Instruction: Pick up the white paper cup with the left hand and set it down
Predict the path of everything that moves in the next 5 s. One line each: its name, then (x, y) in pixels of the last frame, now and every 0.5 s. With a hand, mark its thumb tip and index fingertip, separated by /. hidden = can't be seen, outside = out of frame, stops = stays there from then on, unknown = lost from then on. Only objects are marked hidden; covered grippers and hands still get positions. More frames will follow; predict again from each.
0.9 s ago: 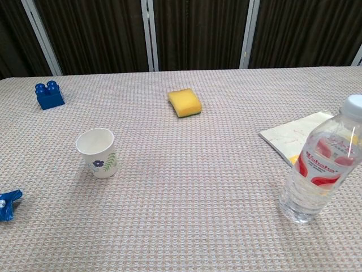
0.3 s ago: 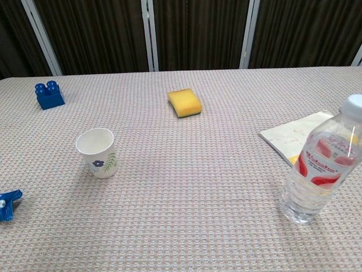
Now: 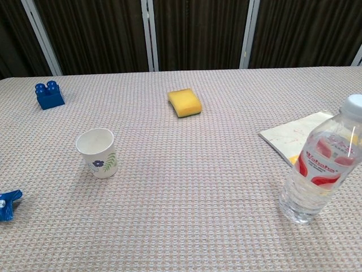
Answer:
white paper cup with floral print: (98, 154) (98, 154) (97, 154) (99, 147) (83, 156) (76, 159) (74, 161) (75, 159) (90, 150) (105, 150) (103, 163)
left robot hand: outside (38, 158)/(69, 101) (82, 168)/(103, 130) (96, 159)/(106, 126) (77, 168)/(87, 140) (74, 170)/(87, 139) (78, 173)/(92, 141) (84, 174)/(96, 148) (103, 158)/(105, 132) (117, 154)/(114, 126) (105, 168)/(106, 131)

